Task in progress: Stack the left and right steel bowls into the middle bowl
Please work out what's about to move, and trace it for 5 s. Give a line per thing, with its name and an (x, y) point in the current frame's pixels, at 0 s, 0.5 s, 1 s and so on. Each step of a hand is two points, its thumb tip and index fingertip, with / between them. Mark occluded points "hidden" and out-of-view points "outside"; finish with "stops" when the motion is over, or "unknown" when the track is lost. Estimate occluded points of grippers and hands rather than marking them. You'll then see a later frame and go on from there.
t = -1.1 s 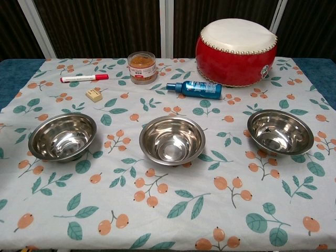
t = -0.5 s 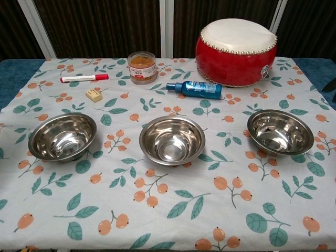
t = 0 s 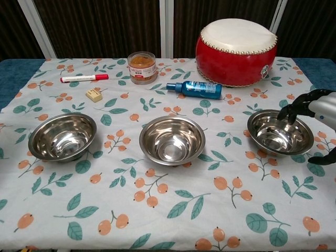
steel bowl: (280, 133) (279, 132) (277, 130) (267, 122) (223, 101) (179, 117) (171, 138) stops
left robot hand: outside outside outside outside outside outside outside (9, 162)/(20, 109) (39, 174)/(45, 136) (57, 171)/(70, 147) (68, 161)/(65, 151)
right robot hand: (309, 160)/(290, 124) (288, 161)/(276, 137) (276, 155)/(276, 146) (267, 149)/(273, 142) (225, 132)/(231, 123) (189, 144)/(190, 130) (209, 138)/(188, 101) (259, 72)/(244, 27) (294, 46)/(289, 0) (309, 46)/(306, 0) (316, 46)/(314, 0)

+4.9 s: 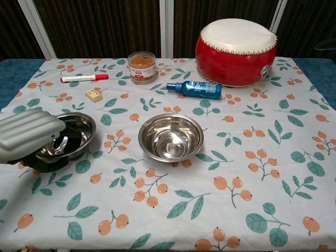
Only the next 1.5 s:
steel bowl: (62, 137) (73, 129) (123, 112) (161, 119)
left robot hand: (68, 162)/(65, 153) (71, 155)/(64, 142) (118, 141)/(111, 128) (154, 149)/(149, 136)
right robot hand: (314, 47)/(312, 0) (321, 41)/(320, 0) outside outside

